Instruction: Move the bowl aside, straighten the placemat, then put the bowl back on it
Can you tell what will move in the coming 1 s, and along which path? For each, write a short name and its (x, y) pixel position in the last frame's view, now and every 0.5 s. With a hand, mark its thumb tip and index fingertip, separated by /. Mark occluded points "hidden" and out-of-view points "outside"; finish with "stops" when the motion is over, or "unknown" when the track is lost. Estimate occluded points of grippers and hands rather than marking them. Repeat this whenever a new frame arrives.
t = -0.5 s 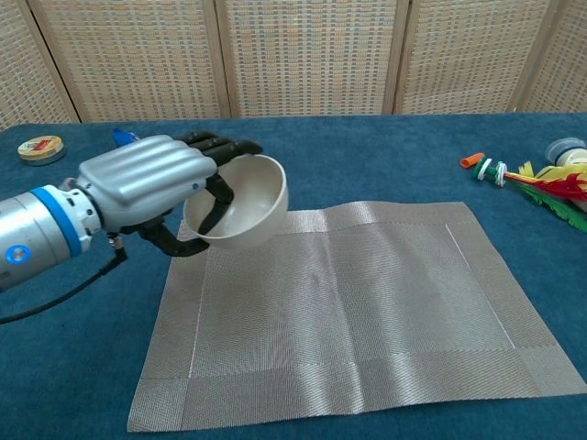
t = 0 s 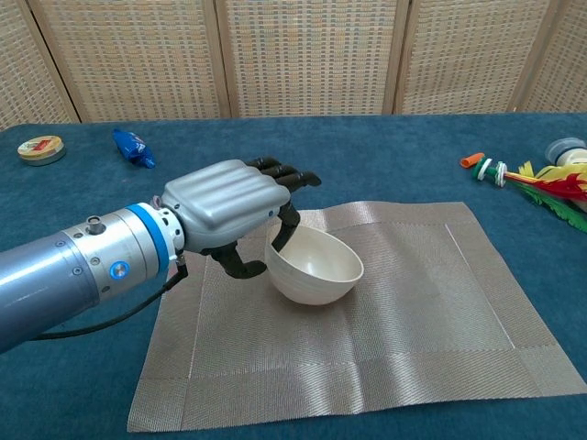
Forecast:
silver five-fingered robot hand: (263, 267)/(276, 247) (256, 280)/(305, 228) (113, 227)/(155, 136)

